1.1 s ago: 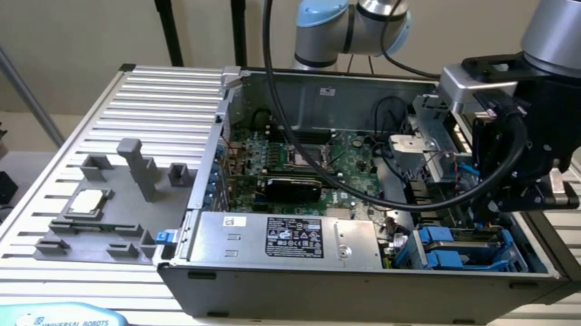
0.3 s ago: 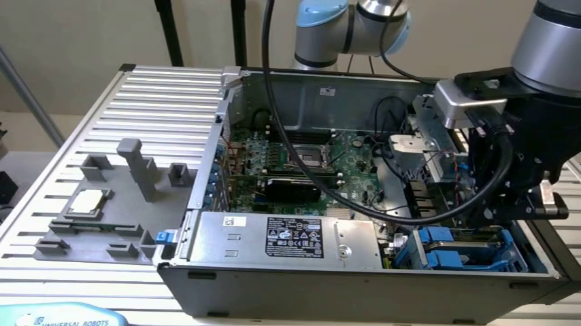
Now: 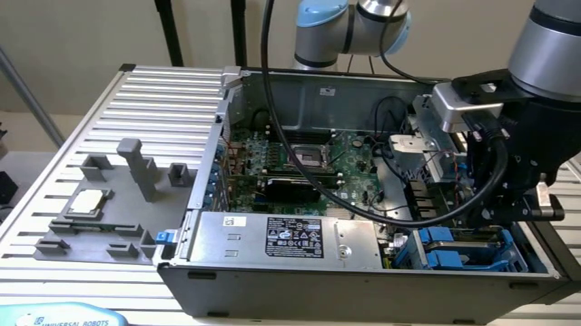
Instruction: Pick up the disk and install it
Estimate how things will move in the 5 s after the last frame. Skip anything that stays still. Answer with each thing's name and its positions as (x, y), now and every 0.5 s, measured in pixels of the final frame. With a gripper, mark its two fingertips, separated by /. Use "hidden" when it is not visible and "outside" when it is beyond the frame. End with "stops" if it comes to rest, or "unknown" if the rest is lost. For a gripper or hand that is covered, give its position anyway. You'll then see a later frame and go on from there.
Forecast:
gripper: (476, 218)/(478, 222) (474, 217)/(476, 221) (474, 220)/(476, 225) (471, 221)/(473, 226) (472, 221)/(475, 226) (472, 222)/(474, 227) (471, 224)/(473, 229) stops

